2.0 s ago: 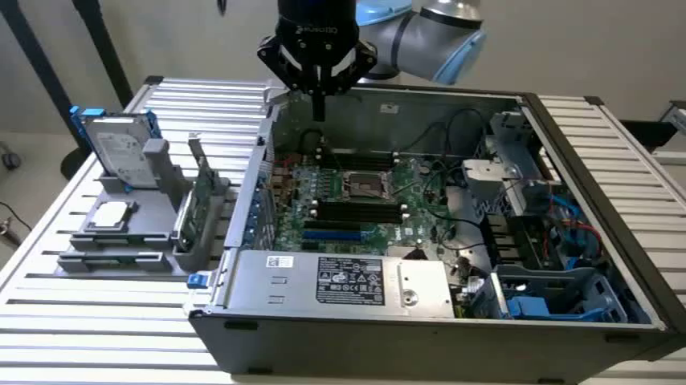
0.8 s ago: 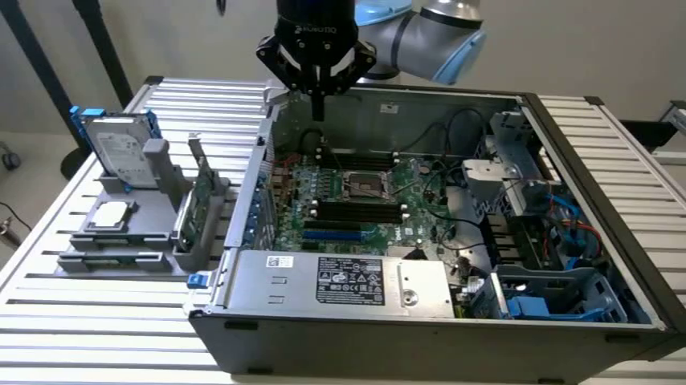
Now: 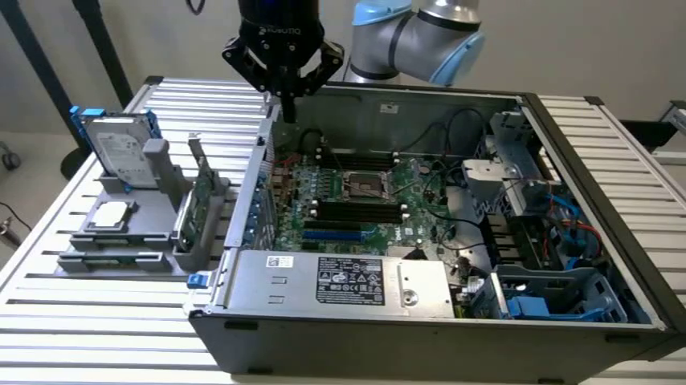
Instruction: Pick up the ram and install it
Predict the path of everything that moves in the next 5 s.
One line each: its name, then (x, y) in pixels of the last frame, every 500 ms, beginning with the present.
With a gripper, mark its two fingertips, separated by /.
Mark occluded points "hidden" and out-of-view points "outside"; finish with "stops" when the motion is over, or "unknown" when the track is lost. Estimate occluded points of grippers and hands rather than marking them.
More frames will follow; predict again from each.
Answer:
gripper: (295, 118)/(295, 118) (277, 119)/(276, 119) (258, 122)/(257, 122) (239, 125)/(239, 125) (220, 128)/(220, 128) (201, 131)/(201, 131) (184, 135)/(183, 135) (166, 139)/(165, 139) (149, 143)/(149, 143) (133, 147)/(132, 147) (117, 152)/(116, 152)

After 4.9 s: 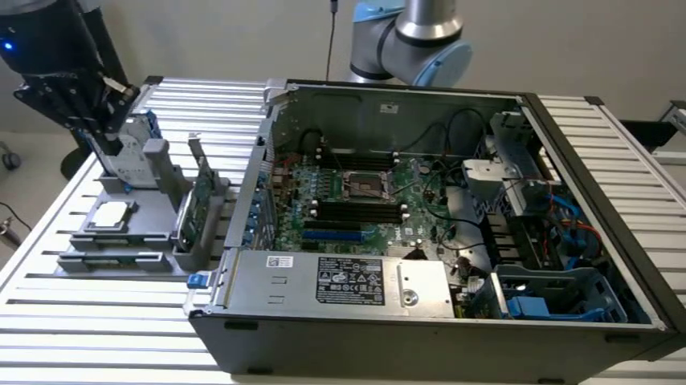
gripper: (120, 151)/(119, 151) (104, 155)/(103, 155) (88, 158)/(87, 158) (81, 164)/(80, 164) (76, 171)/(75, 171) (73, 177)/(73, 177) (74, 181)/(74, 181) (77, 187)/(76, 187) (79, 193)/(79, 193) (81, 197)/(81, 197) (82, 198)/(81, 198)

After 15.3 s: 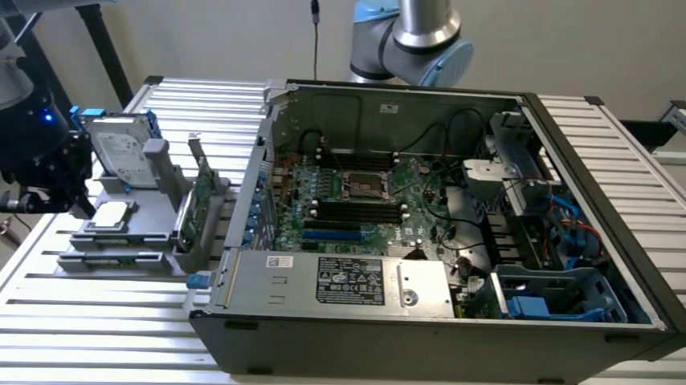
gripper: (87, 216)/(86, 217) (87, 217)/(87, 217) (88, 215)/(86, 219) (92, 209)/(81, 225) (92, 208)/(80, 228) (92, 208)/(80, 228) (92, 208)/(80, 228) (91, 209)/(79, 230) (90, 214)/(78, 234) (91, 220)/(79, 240) (93, 226)/(82, 246)

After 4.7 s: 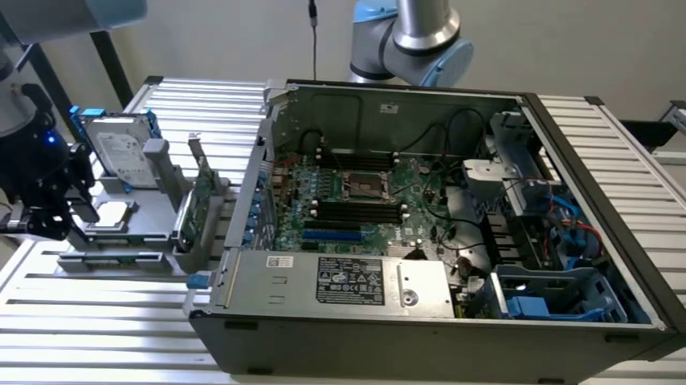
gripper: (91, 222)/(80, 243) (94, 228)/(83, 248) (97, 234)/(86, 254) (100, 239)/(90, 260) (103, 245)/(93, 265) (106, 248)/(97, 269) (109, 249)/(100, 269) (112, 248)/(103, 269) stops

